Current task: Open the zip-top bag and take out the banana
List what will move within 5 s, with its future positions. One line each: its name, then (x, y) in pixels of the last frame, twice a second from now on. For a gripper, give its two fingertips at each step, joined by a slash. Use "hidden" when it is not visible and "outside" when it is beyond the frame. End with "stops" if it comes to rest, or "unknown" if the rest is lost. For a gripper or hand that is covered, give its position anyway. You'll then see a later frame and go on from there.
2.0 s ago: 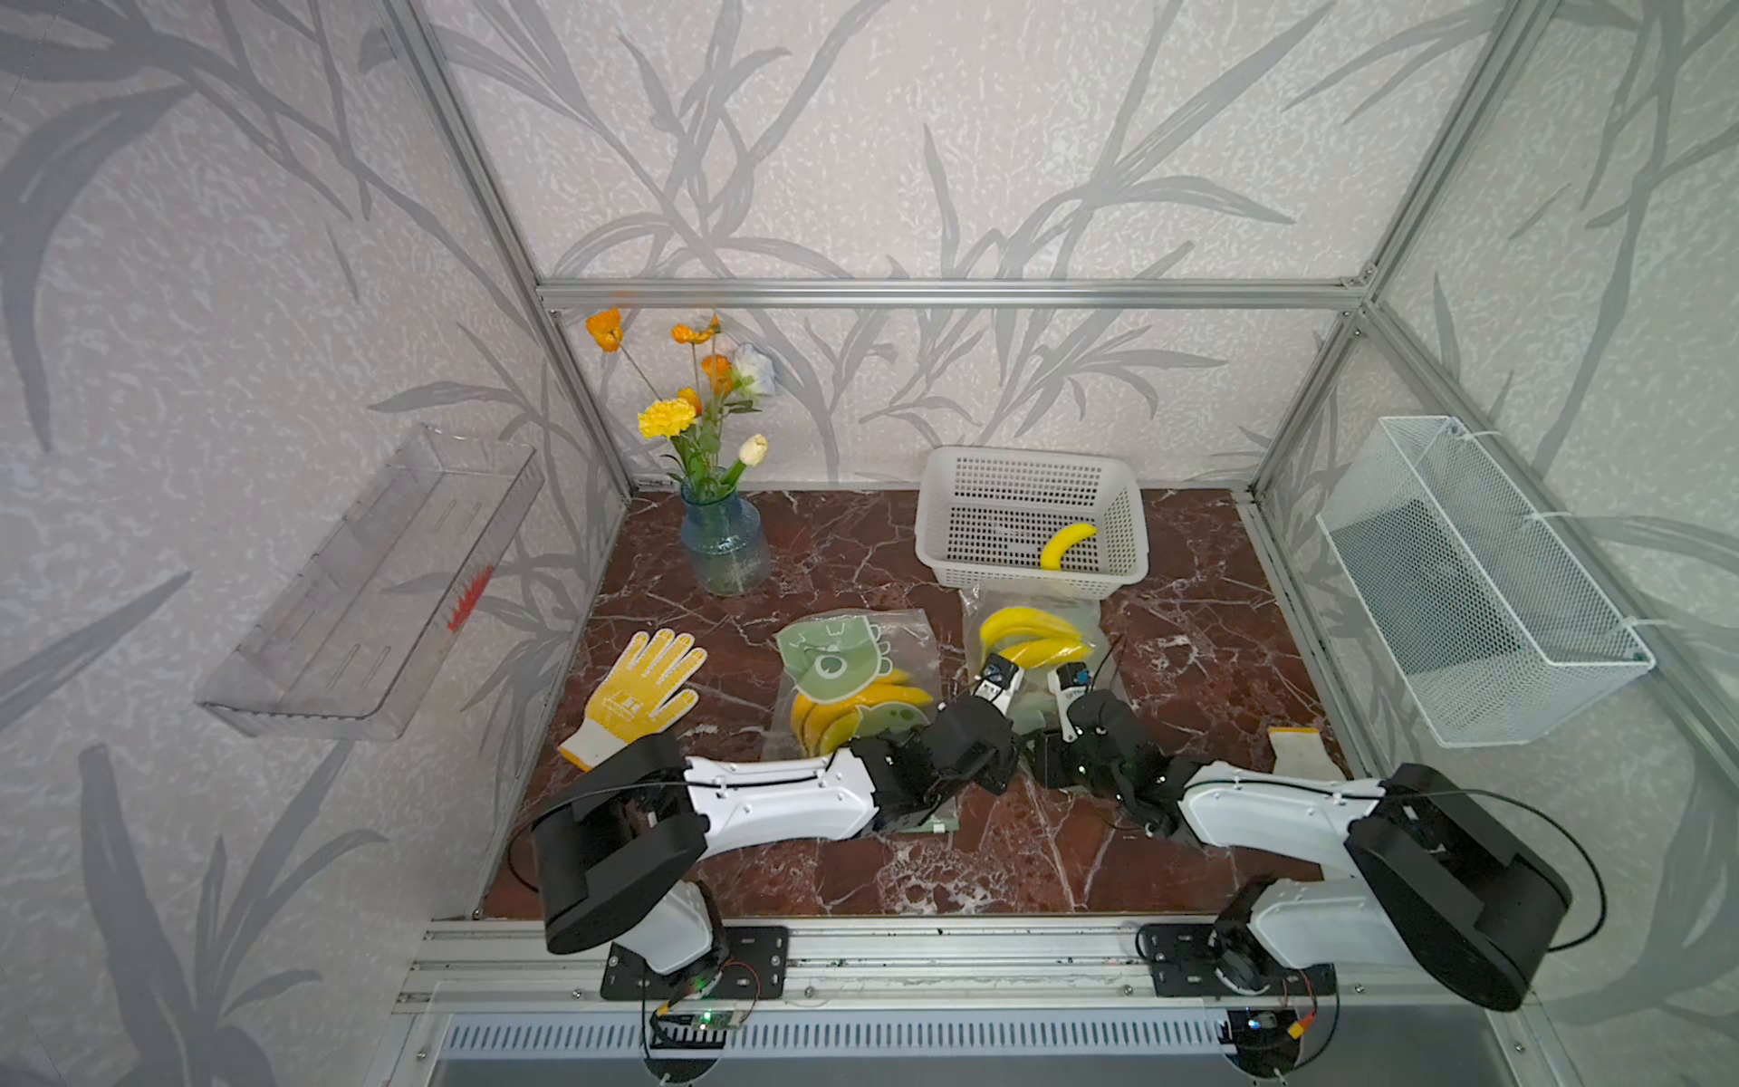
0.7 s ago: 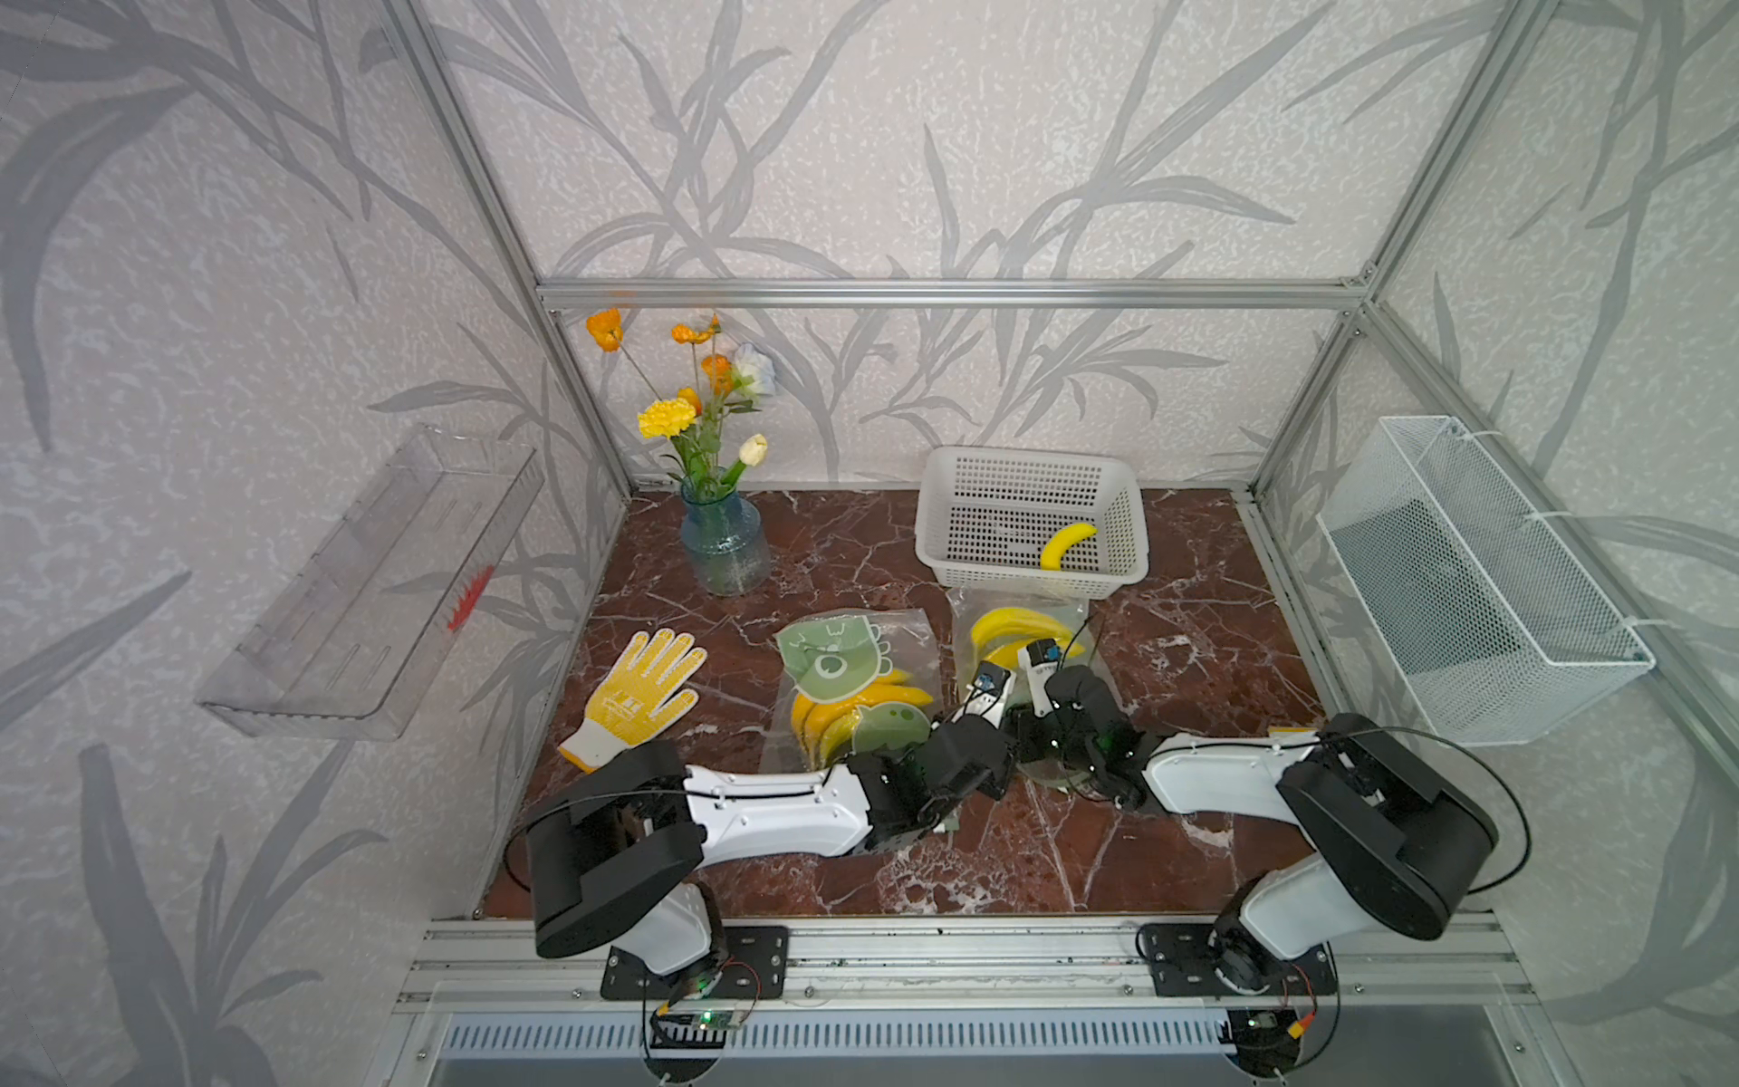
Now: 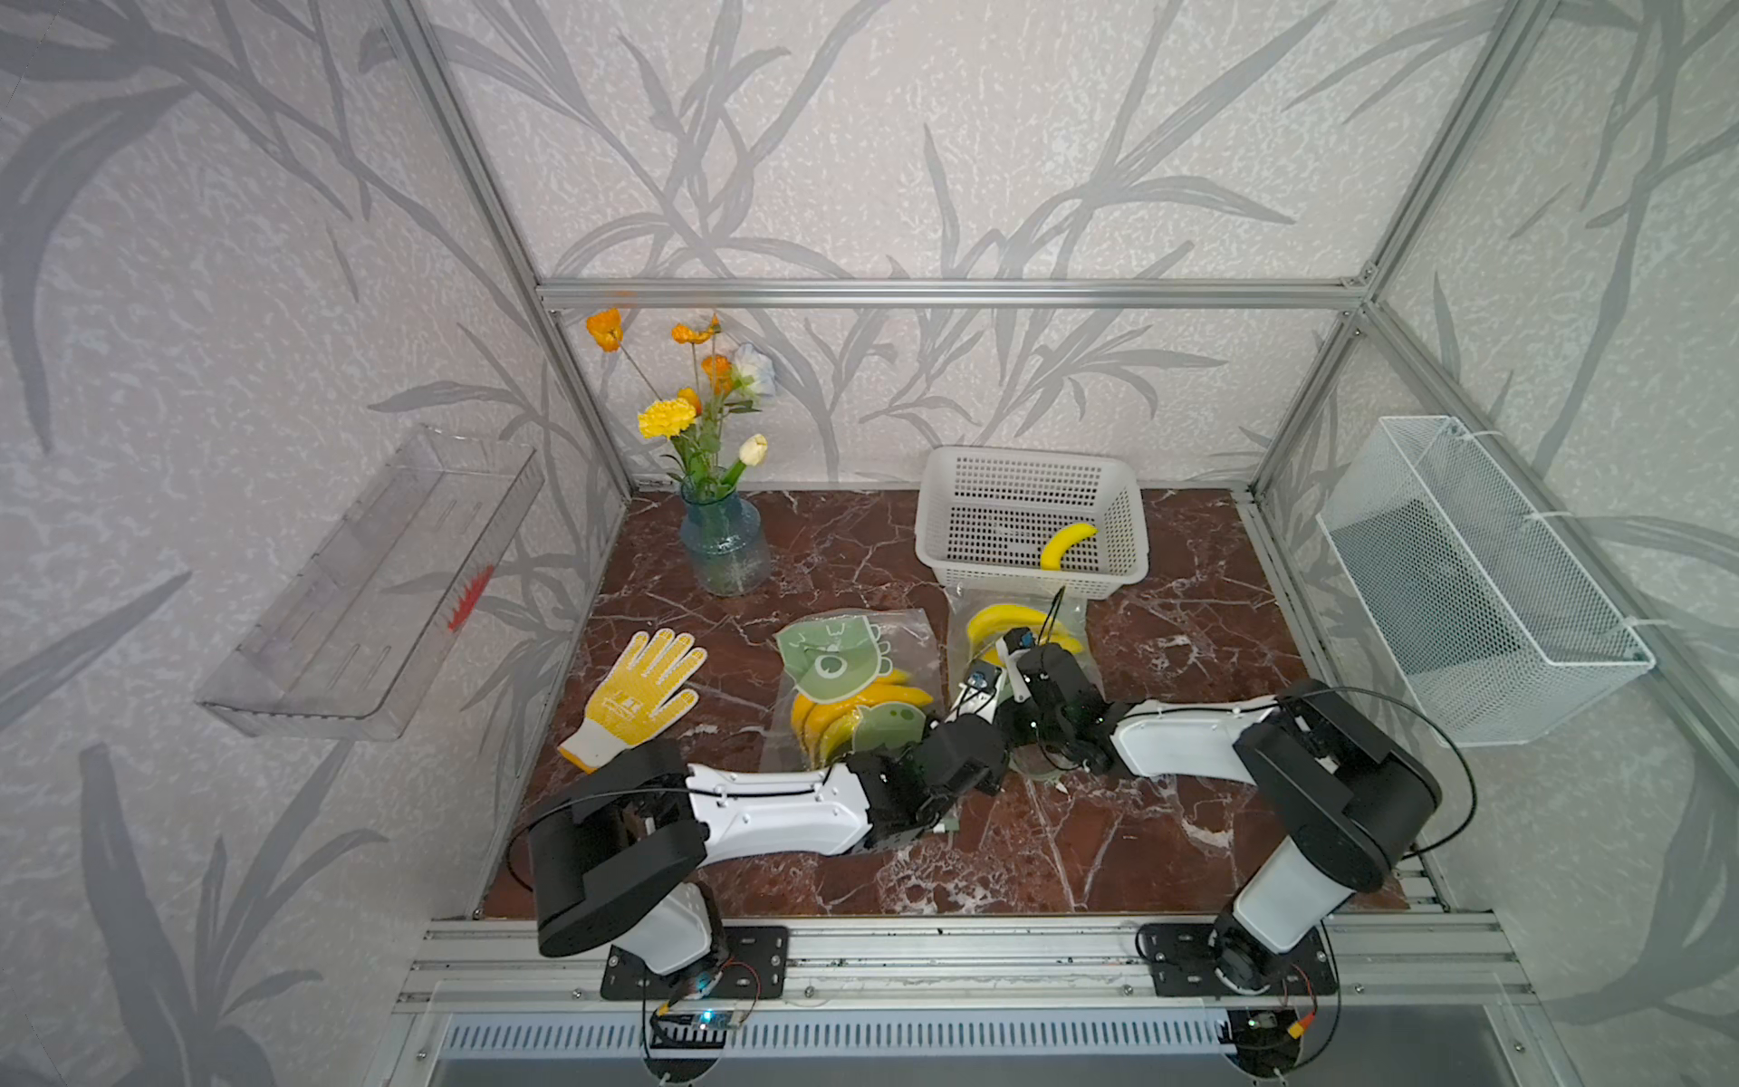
yellow banana: (1019, 652) (1022, 658) (1033, 682) (1039, 696) (1041, 722) (1047, 723) (1054, 717) (1066, 691) (1075, 646) (1072, 569) (1053, 510)
yellow banana: (1016, 625) (1016, 625) (1024, 628) (1033, 632) (1035, 629) (1038, 626) (1042, 623) (1046, 623) (1052, 624) stops
clear zip-top bag: (1024, 677) (1024, 677) (1033, 677) (1039, 677) (1041, 677) (1048, 677) (1056, 677) (1066, 677) (1075, 677) stops
robot's left gripper: (997, 720)/(999, 721) (997, 723)/(999, 723) (996, 724)/(998, 725) (999, 720)/(1001, 721) (985, 700)/(987, 701) (988, 698)/(990, 699) (1001, 704)/(1003, 705) (1014, 704)/(1016, 705) (1027, 707)/(1030, 708) stops
robot's right gripper: (979, 712)/(996, 709) (995, 720)/(999, 720) (1016, 736)/(1019, 736) (1025, 753)/(1028, 752) (1030, 781)/(1033, 780) (1040, 795)/(1042, 793) (1050, 786)/(1052, 785) (1067, 766)/(1069, 764) (1078, 721)/(1079, 718) (1076, 639)/(1078, 638) (1039, 546)/(1042, 546)

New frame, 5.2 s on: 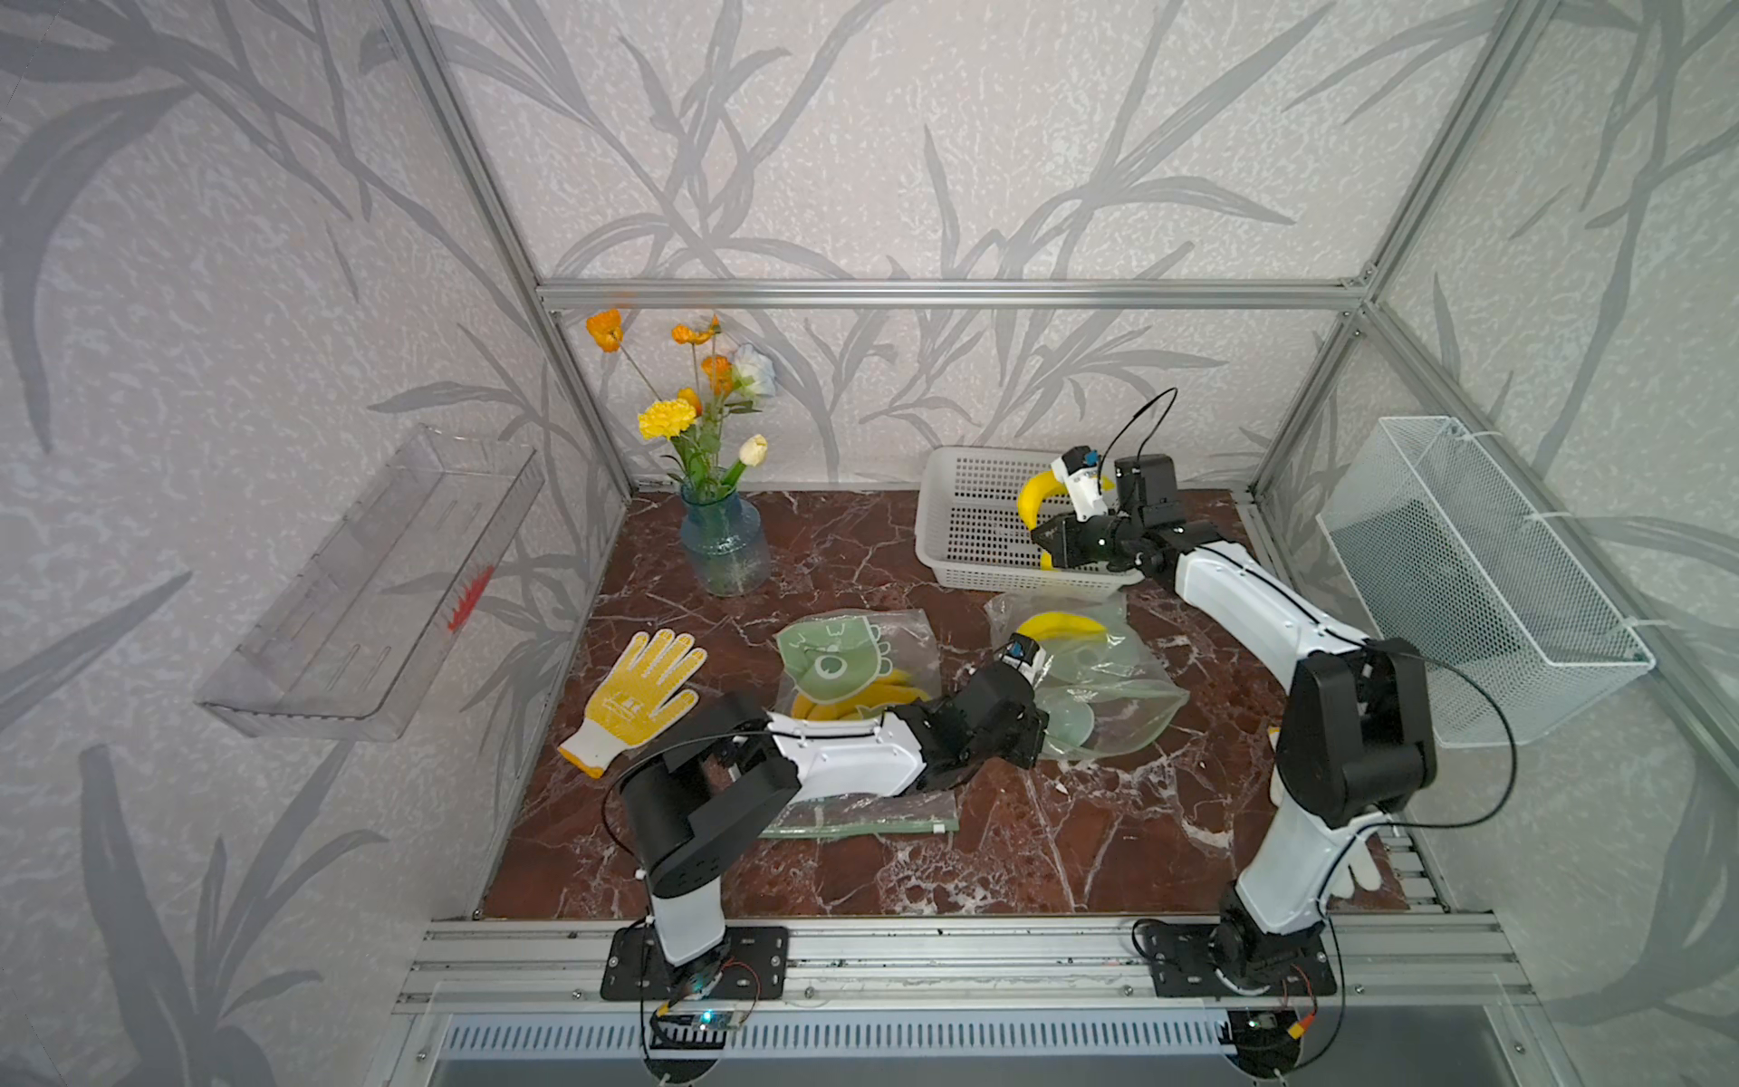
yellow banana: (1043, 497) (1049, 519) (1036, 530) stops
robot's left gripper: (1037, 715)/(1039, 716) (1035, 713)/(1036, 714) (1034, 714)/(1036, 714) (1032, 713)/(1034, 713) (1033, 709)/(1035, 710) (1036, 713)/(1038, 714) (1041, 708)/(1043, 710) (1054, 720)/(1056, 721) (1053, 722)/(1055, 723) (1051, 723)/(1053, 724) (1071, 725)/(1073, 726)
robot's right gripper: (1033, 533)/(1036, 533) (1035, 549)/(1038, 549) (1030, 553)/(1049, 554) (1057, 546)/(1090, 543) (1087, 667)/(1121, 656) (1077, 718)/(1107, 710) (1063, 730)/(1090, 726) (1056, 749)/(1082, 747) (1051, 726)/(1083, 724) (1031, 721)/(1071, 718) (1011, 702)/(1053, 699)

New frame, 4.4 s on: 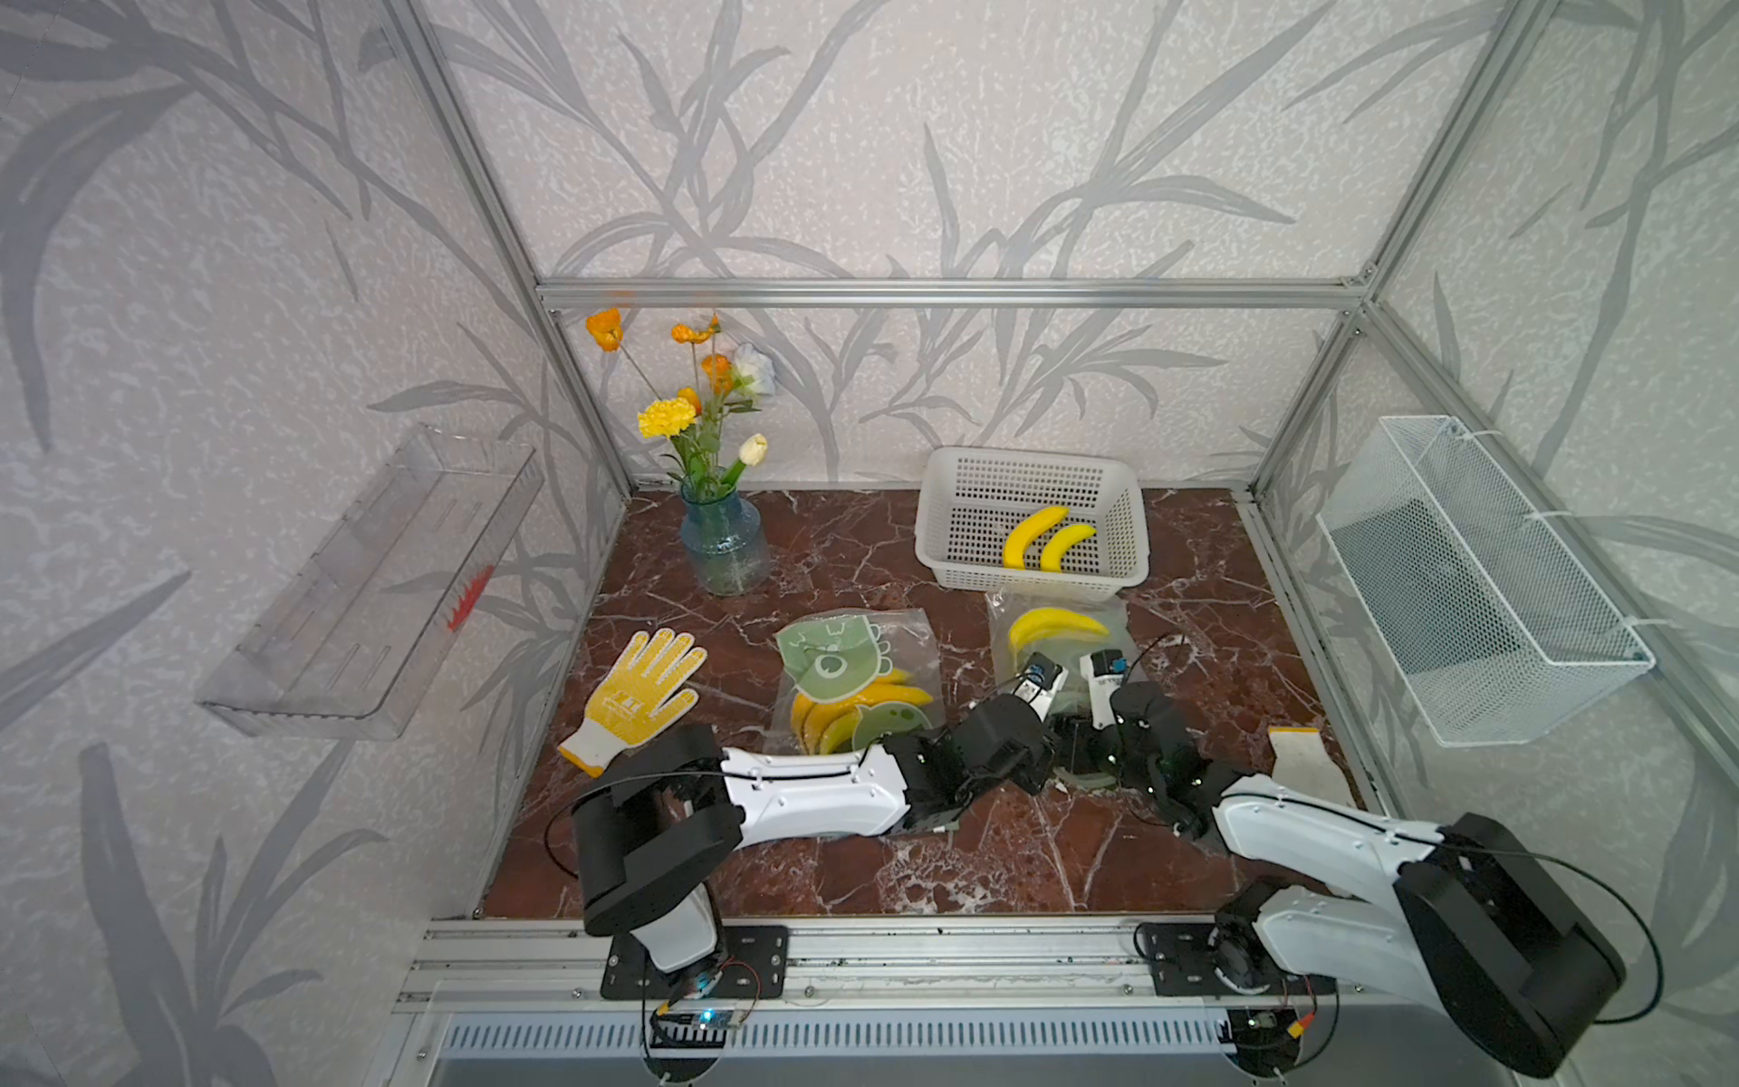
yellow banana: (1054, 625) (1040, 629) (1026, 633) (1010, 635) (990, 640) (973, 643) (956, 641) stops
clear zip-top bag: (1068, 685) (1055, 683) (1042, 682) (1031, 681) (1014, 678) (997, 675) (979, 671) stops
robot's left gripper: (1052, 723)/(1055, 725) (1065, 724)/(1067, 726) (1082, 724)/(1084, 726) (1077, 732)/(1079, 734) (1080, 738)/(1082, 740) (1074, 728)/(1076, 729) (994, 700)/(1049, 734) (854, 648)/(910, 646) (850, 644)/(886, 629) (869, 629)/(897, 615) (919, 605)/(920, 605)
robot's right gripper: (1034, 723)/(1071, 720) (1015, 707)/(1058, 704) (1011, 694)/(1054, 687) (984, 705)/(1021, 691) (976, 703)/(1009, 686) (961, 702)/(991, 682) (939, 712)/(967, 685) (935, 701)/(963, 676) stops

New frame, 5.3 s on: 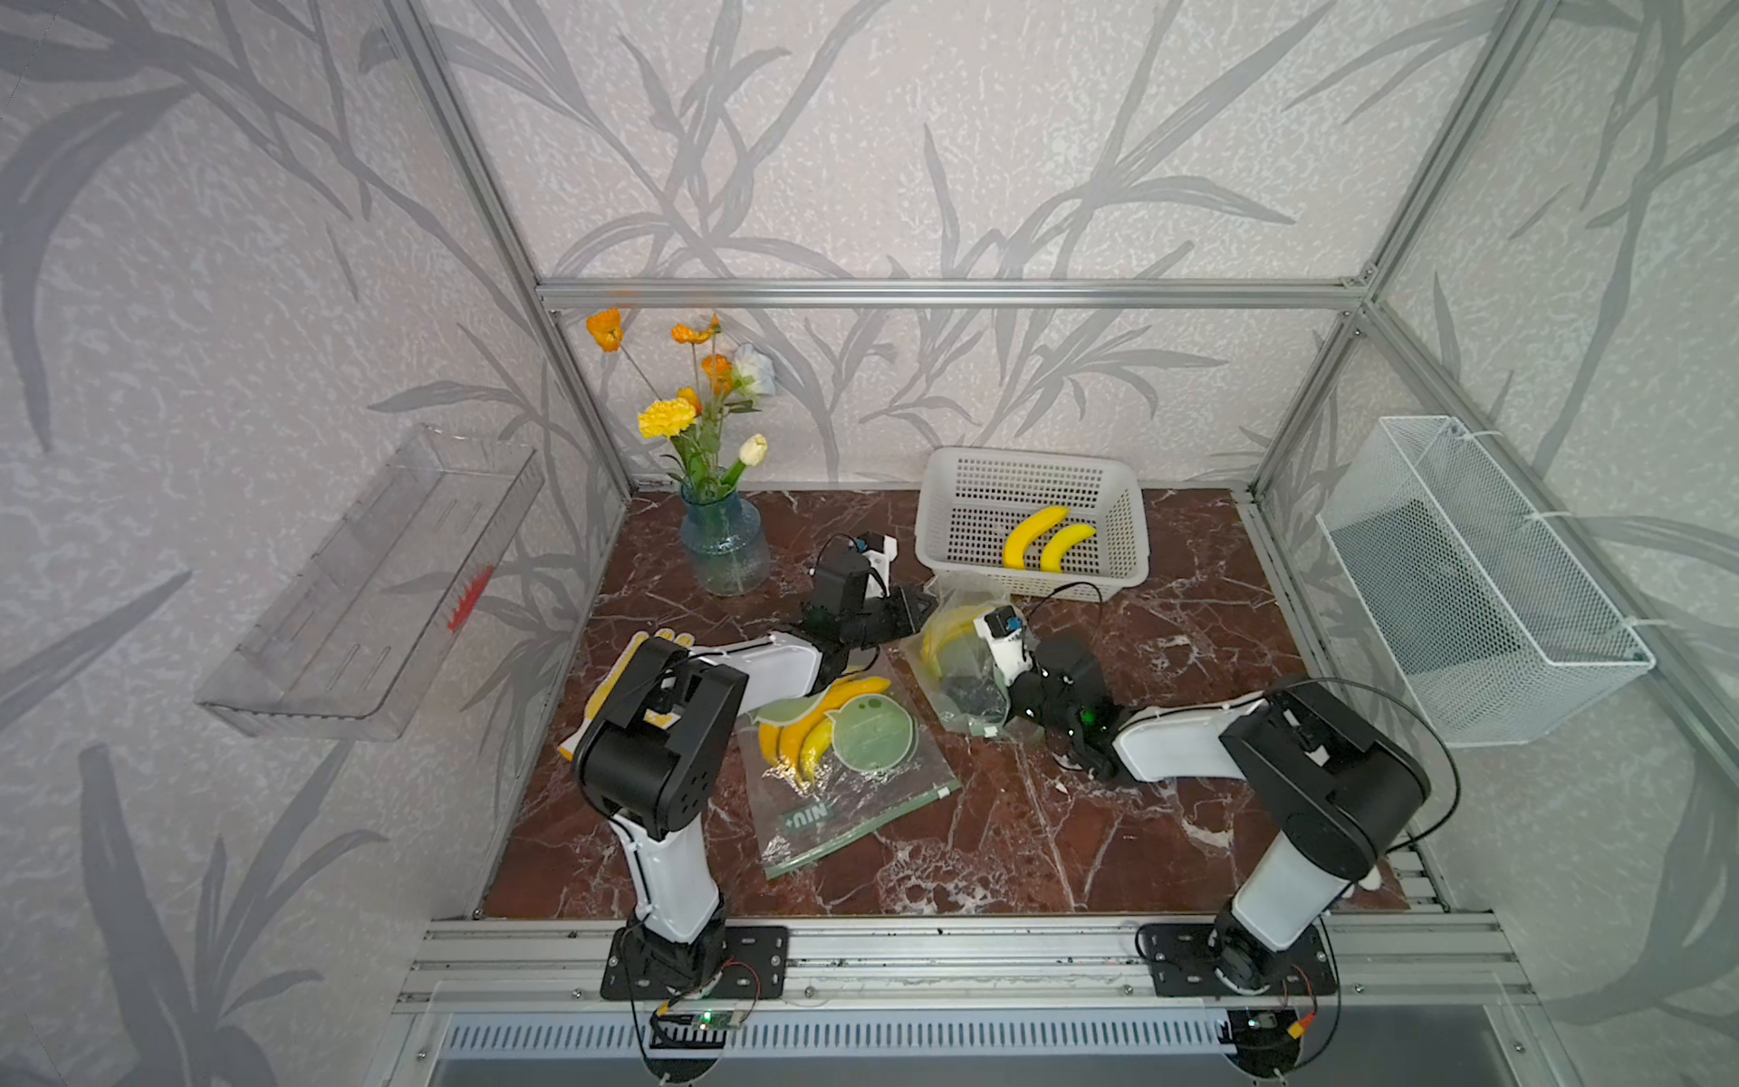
yellow banana: (951, 633) (951, 636) (957, 638) (968, 642) (978, 642) (975, 647) (971, 647) (972, 647) (973, 647) (973, 647) (998, 679)
robot's right gripper: (940, 681)/(975, 656) (929, 667)/(965, 643) (939, 667)/(969, 651) (956, 675)/(970, 668) (979, 689)/(988, 683) (959, 685)/(986, 669) (946, 691)/(975, 673) (963, 687)/(973, 680) (962, 691)/(976, 683) (960, 683)/(964, 681) (983, 699)/(986, 697)

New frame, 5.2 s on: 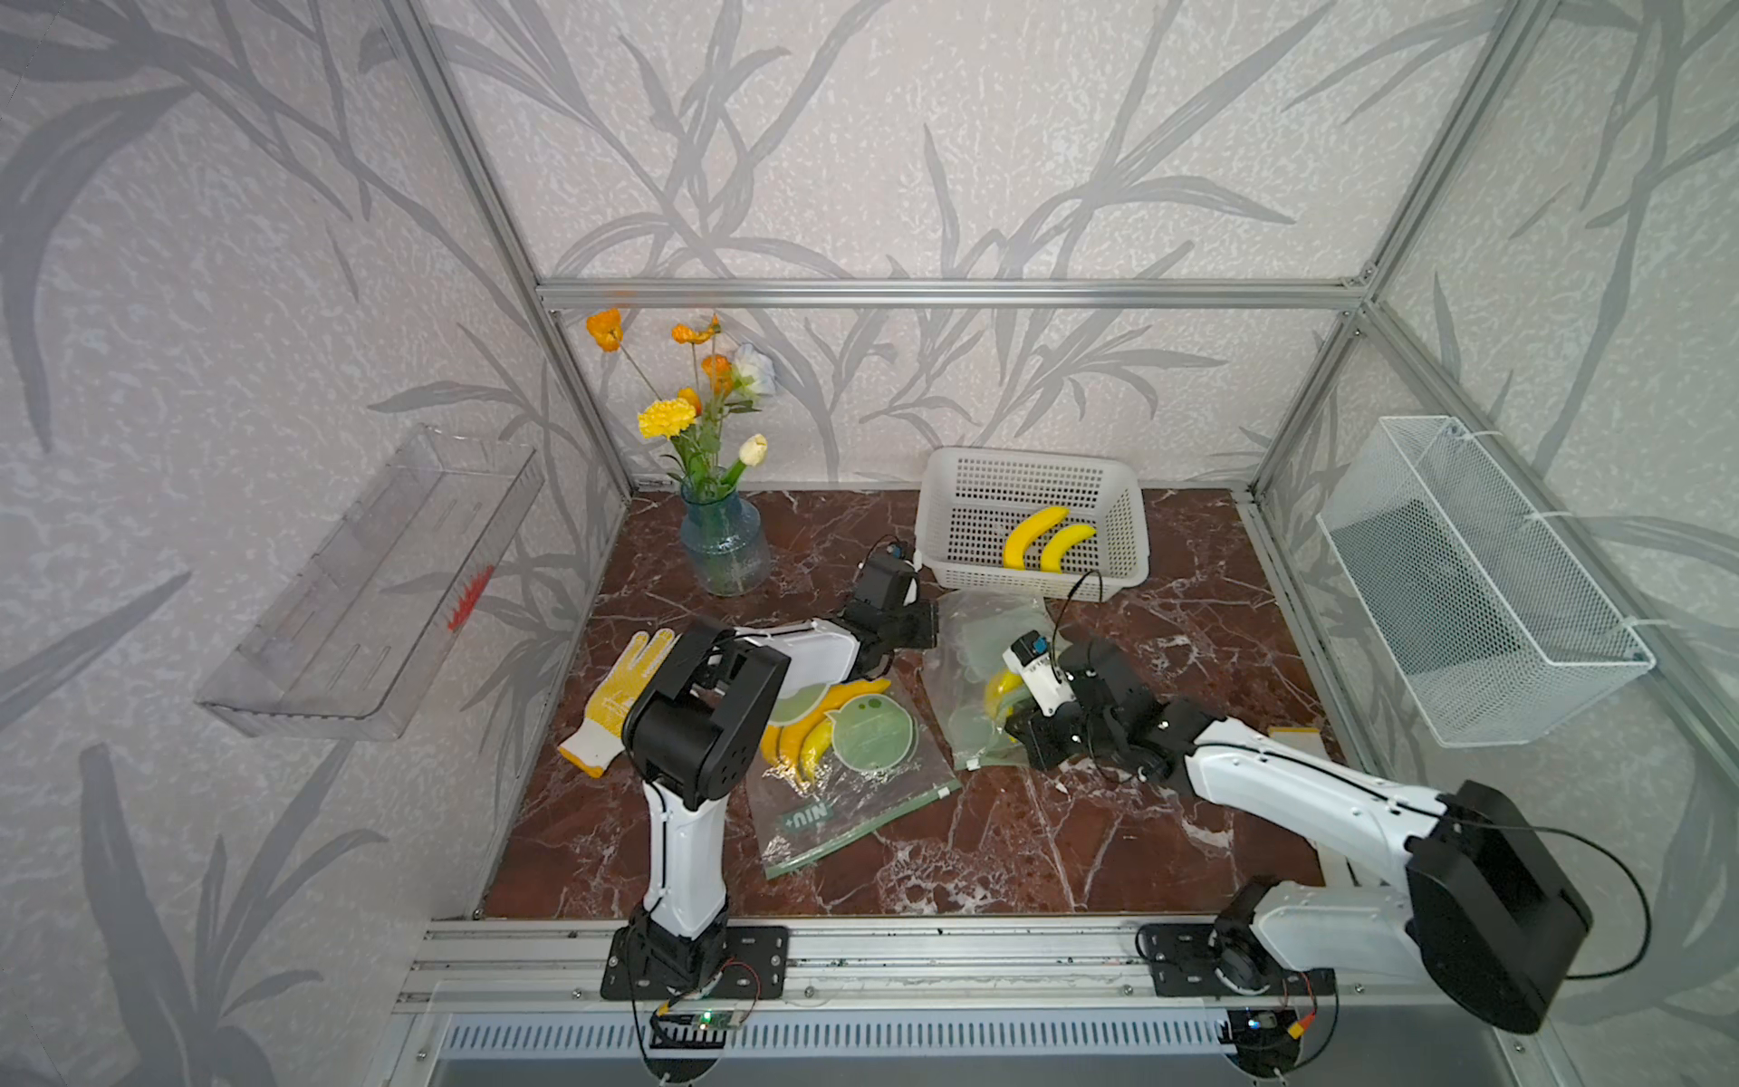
yellow banana: (1011, 696) (1087, 696) (1126, 709) (1142, 677) (1149, 642) (1120, 591) (1082, 544) (1050, 525) (1053, 534) (1064, 545) (1065, 546)
clear zip-top bag: (1000, 679) (1049, 669) (1086, 673) (1103, 680) (1118, 685) stops
robot's left gripper: (931, 615)/(933, 616) (969, 613)/(970, 613) (1018, 596)/(1020, 596) (1045, 600)/(1047, 600) (1067, 583)/(1069, 583) (1043, 592)/(1083, 593) (925, 590)/(994, 595) (848, 685)/(909, 700) (876, 746)/(912, 766) (885, 787)/(915, 818) (896, 804)/(918, 832)
robot's right gripper: (1007, 726)/(1010, 724) (1079, 744)/(1082, 741) (1126, 763)/(1129, 760) (1126, 711)/(1131, 709) (1139, 693)/(1143, 692) (1123, 655)/(1127, 654) (1056, 536)/(1060, 535) (1021, 539)/(1041, 537) (960, 629)/(988, 612) (956, 703)/(981, 691) (955, 722)/(977, 710)

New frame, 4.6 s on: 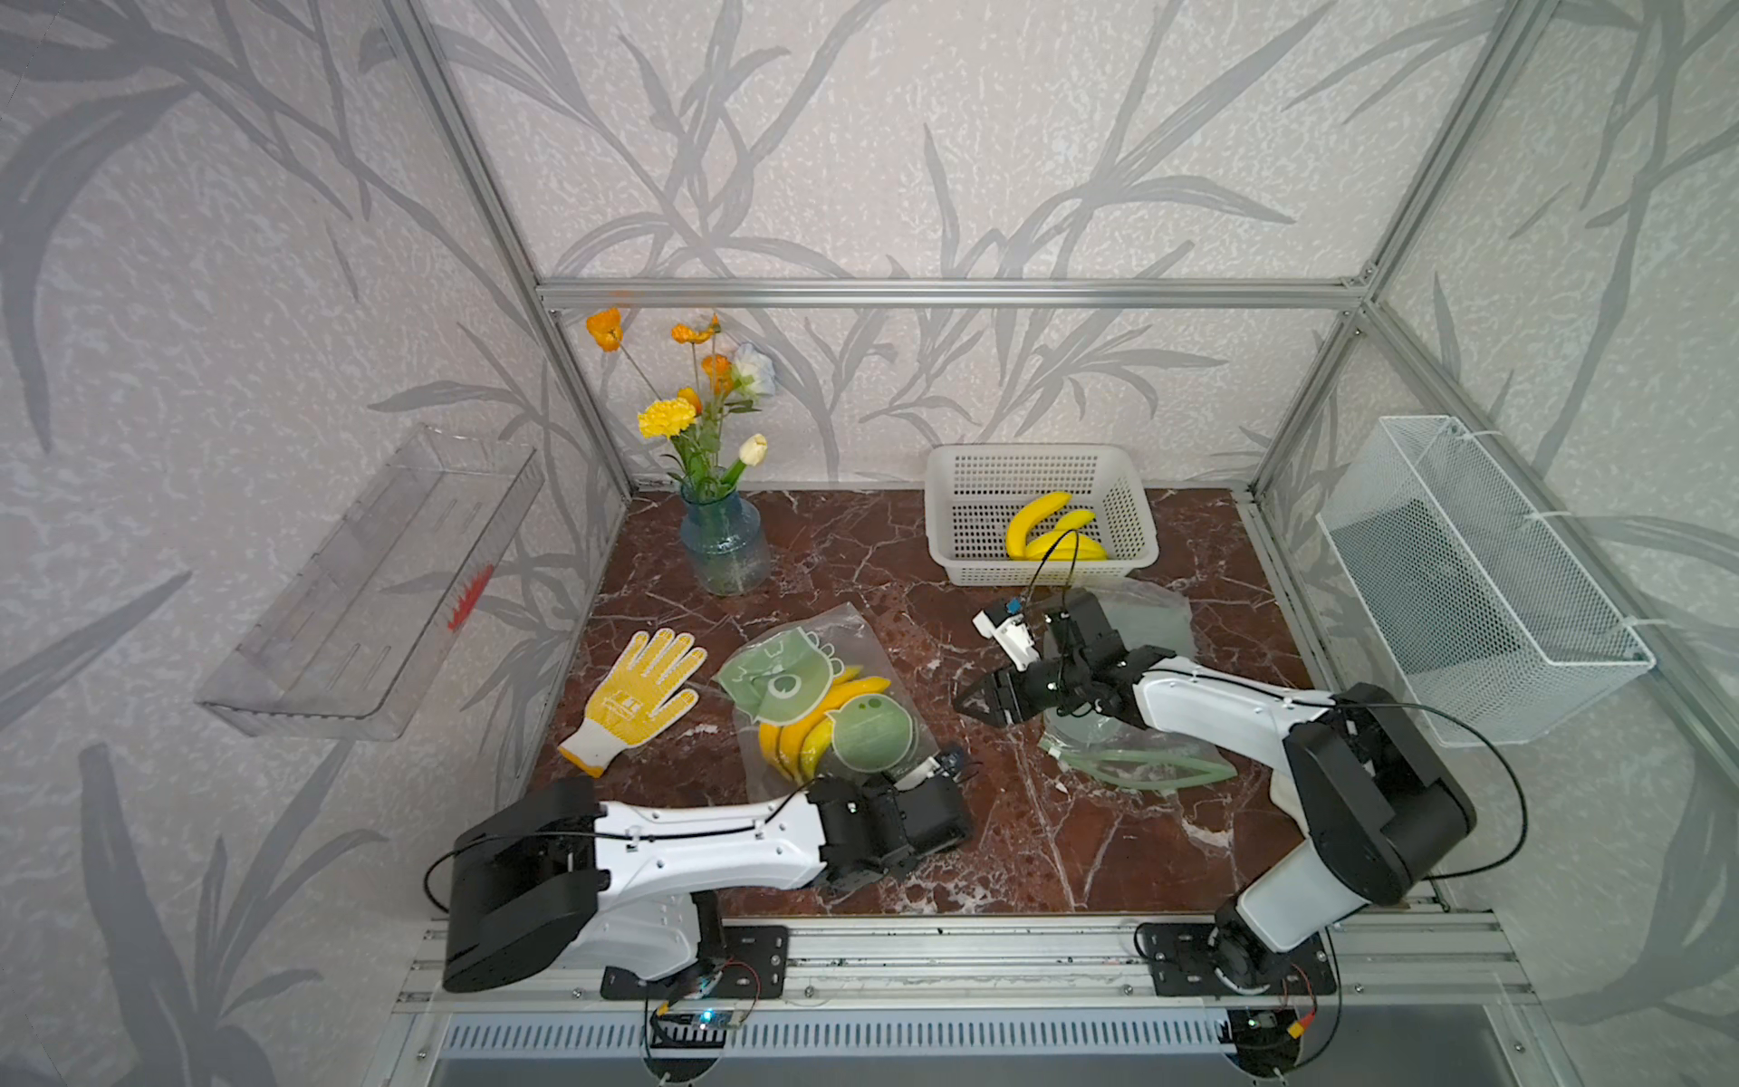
robot's left gripper: (890, 794)/(918, 824) (897, 806)/(916, 830) (904, 805)/(909, 811) (893, 804)/(895, 806) (873, 760)/(891, 768) (687, 781)/(739, 754) (712, 808)/(762, 779) (732, 814)/(778, 788) (750, 797)/(791, 776) (760, 789)/(800, 772) (778, 778)/(820, 765)
robot's right gripper: (955, 705)/(979, 694) (956, 721)/(978, 710) (968, 715)/(990, 706) (968, 714)/(989, 705) (952, 737)/(976, 726) (936, 760)/(963, 747) (921, 769)/(947, 755) (915, 775)/(938, 766) (911, 782)/(929, 777) (913, 792)/(926, 791) (930, 788)/(932, 788)

